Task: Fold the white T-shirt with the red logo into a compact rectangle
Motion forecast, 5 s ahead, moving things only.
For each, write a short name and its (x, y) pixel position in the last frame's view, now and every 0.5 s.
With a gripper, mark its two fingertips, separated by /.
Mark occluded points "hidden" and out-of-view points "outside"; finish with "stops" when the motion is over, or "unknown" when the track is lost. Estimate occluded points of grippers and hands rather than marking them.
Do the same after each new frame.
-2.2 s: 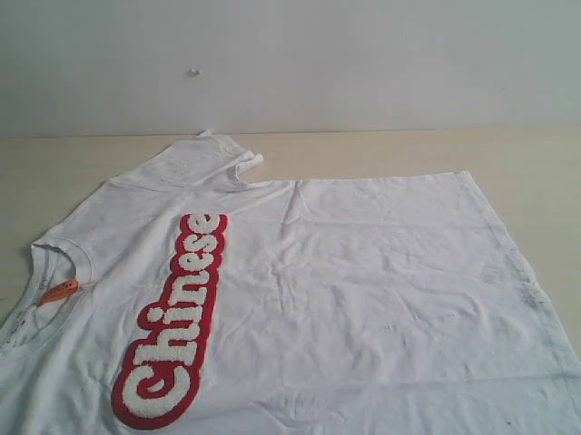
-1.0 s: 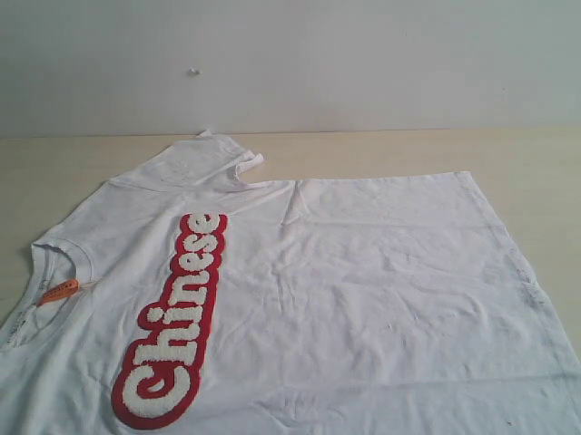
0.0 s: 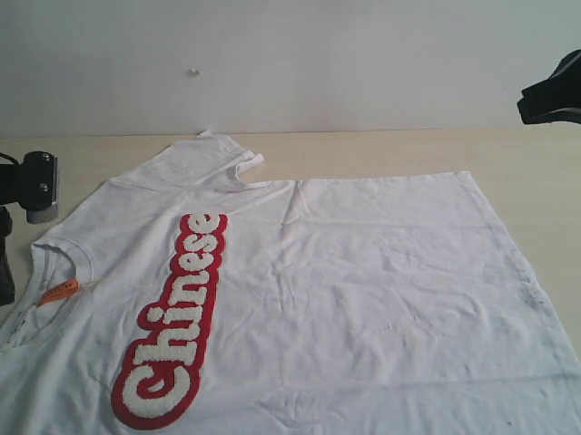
robot's left gripper: (7, 295)/(6, 300) (30, 224)/(18, 304) (39, 270)/(0, 347) (45, 272)/(3, 342) (51, 282)/(7, 351) stops
robot's right gripper: (521, 113)/(521, 113) (517, 111)/(518, 111) (517, 112)/(517, 111) (517, 112)/(517, 112) (516, 113)/(517, 113) (516, 115)/(516, 115) (516, 115)/(516, 115) (494, 122)/(538, 105) (483, 133)/(546, 106) (521, 232)/(554, 155) (550, 326)/(524, 250)

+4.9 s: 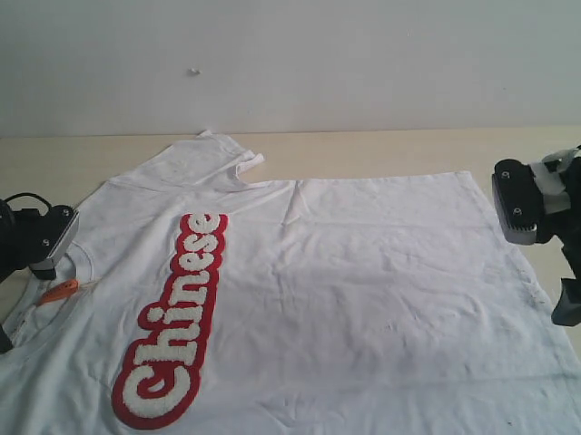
robot's right gripper: (556, 321)/(533, 242) (527, 288)/(505, 226) (543, 304)/(517, 244) (533, 303)/(509, 243) (525, 302)/(501, 243) (536, 307)/(510, 248) (532, 307)/(509, 245) (526, 310)/(500, 248) (540, 311)/(516, 249) (530, 297)/(506, 239) (522, 309)/(501, 252)

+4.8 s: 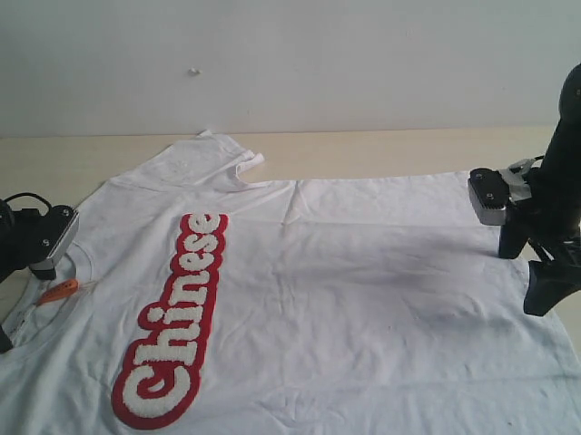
robot's right gripper: (527, 316)/(503, 261) (521, 299)/(501, 241) (511, 283)/(492, 223) (518, 299)/(497, 240) (521, 299)/(495, 241) (520, 299)/(497, 241) (519, 299)/(497, 241) (518, 299)/(498, 241) (517, 297)/(498, 239) (515, 271)/(514, 268) (515, 271)/(514, 268)

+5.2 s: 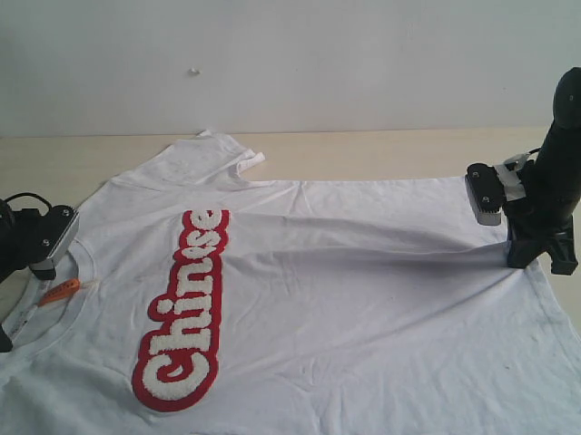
white T-shirt with red logo: (286, 304) (286, 304) (286, 304) (286, 304) (286, 304) (284, 304) (282, 302) (281, 302) (281, 302) (281, 300) (263, 285)
robot's left gripper: (48, 280)/(4, 348) (48, 280)/(4, 348) (48, 280)/(4, 348) (48, 281)/(4, 349) (49, 282)/(5, 350) (49, 282)/(5, 350) (33, 307)/(30, 312) (33, 307)/(30, 312) (33, 307)/(31, 312) (37, 305)/(35, 310) (34, 245)/(33, 250)
robot's right gripper: (515, 271)/(514, 268) (515, 271)/(514, 268) (515, 271)/(514, 268) (515, 271)/(514, 268) (515, 271)/(514, 268) (515, 271)/(514, 268) (515, 271)/(514, 268) (515, 271)/(514, 268) (515, 271)/(514, 268) (505, 266)/(505, 264) (514, 222)/(514, 220)

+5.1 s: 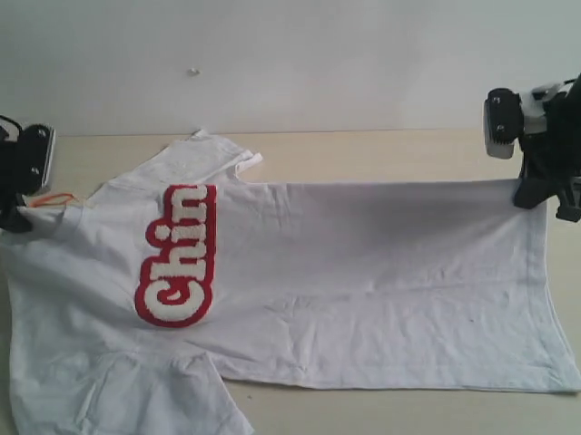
white T-shirt with red logo: (259, 282) (246, 223) (234, 164) (231, 198) (221, 214) (240, 232) (240, 232) (239, 233) (222, 262) (211, 301) (211, 314)
robot's left gripper: (25, 220)/(24, 225) outside outside outside outside outside (102, 241)/(102, 241) (124, 296)/(124, 296) (115, 325)/(115, 326) outside (77, 280)/(77, 280)
robot's right gripper: (520, 204)/(520, 201) (555, 83)/(556, 80) outside (536, 138)/(538, 137) (488, 137)/(499, 130) (489, 119)/(512, 110) (482, 202)/(482, 202) (459, 243)/(460, 243) (448, 258)/(449, 258) (458, 283)/(458, 283) (412, 232)/(413, 232)

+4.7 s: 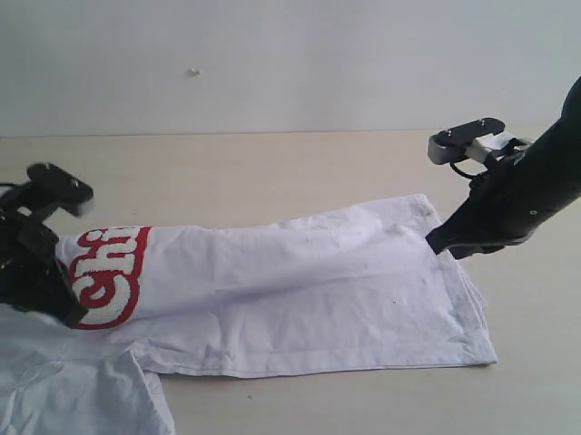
white T-shirt with red logo: (211, 314) (211, 314) (205, 309) (205, 309) (202, 297) (218, 294) (231, 291) (231, 291) (231, 291) (235, 287) (239, 283)
robot's left gripper: (67, 323)/(68, 323) (65, 273)/(66, 273) (33, 259)/(33, 259) (106, 225)/(106, 226) (130, 238)/(130, 239) (113, 232)/(114, 232) (92, 216)/(93, 216) (140, 342)/(140, 343) (182, 392)/outside (159, 391)/outside (143, 424)/(145, 429)
robot's right gripper: (454, 255)/(454, 255) (406, 231)/(406, 231) (452, 227)/(452, 227) (399, 188)/(400, 188) (375, 212)/(375, 211) (426, 208)/(426, 208) (426, 185)/(431, 184) (456, 190)/(456, 190) (476, 154)/(477, 154) (471, 148)/(471, 148) (470, 147)/(471, 147)

